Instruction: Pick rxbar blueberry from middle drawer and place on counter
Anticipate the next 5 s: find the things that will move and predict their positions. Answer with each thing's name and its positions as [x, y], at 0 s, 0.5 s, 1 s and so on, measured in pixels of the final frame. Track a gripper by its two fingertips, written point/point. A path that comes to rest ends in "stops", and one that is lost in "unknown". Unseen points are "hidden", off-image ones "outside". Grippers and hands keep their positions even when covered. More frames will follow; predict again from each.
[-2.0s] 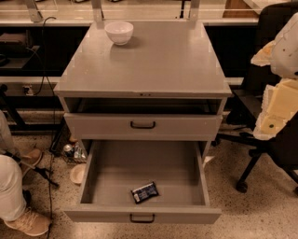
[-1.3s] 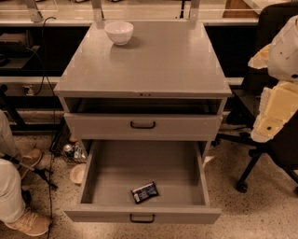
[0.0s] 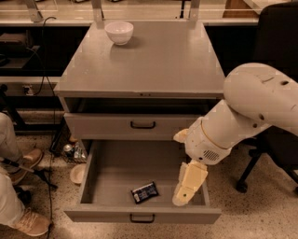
robot gripper: [176, 203]/[174, 138] [168, 199]/[167, 141] [163, 197]/[165, 147] [161, 195]/[165, 152] [160, 193]/[164, 150] [159, 191]/[162, 149] [155, 189]/[157, 149] [149, 197]/[151, 157] [146, 201]/[147, 162] [143, 203]/[145, 165] [141, 203]/[143, 167]

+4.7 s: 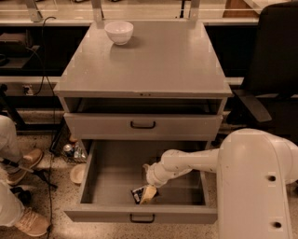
dark blue snack bar: [145, 193] [145, 193] [145, 190] [146, 187] [152, 182] [161, 175] [169, 171] [176, 169] [194, 151] [203, 138] [199, 118]
robot gripper: [142, 203]/[144, 166] [140, 203]/[142, 167] [139, 196]/[140, 173] [137, 190]/[138, 178] [143, 185]/[143, 173] [152, 178]/[152, 165] [159, 175]/[160, 161] [166, 173]/[167, 158] [183, 156]/[183, 140] [191, 144]/[192, 127] [188, 124]/[189, 107]

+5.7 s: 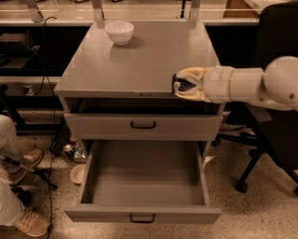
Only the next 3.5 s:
dark blue snack bar: [187, 86] [172, 73] [156, 59] [147, 54] [143, 55] [141, 64] [140, 68] [139, 69]
robot gripper: [176, 93]/[177, 75] [161, 80]/[161, 62] [147, 67]/[145, 48] [138, 61]/[135, 44] [134, 62]/[131, 45] [134, 68]/[131, 48] [138, 75]/[132, 39] [142, 80]/[133, 28]

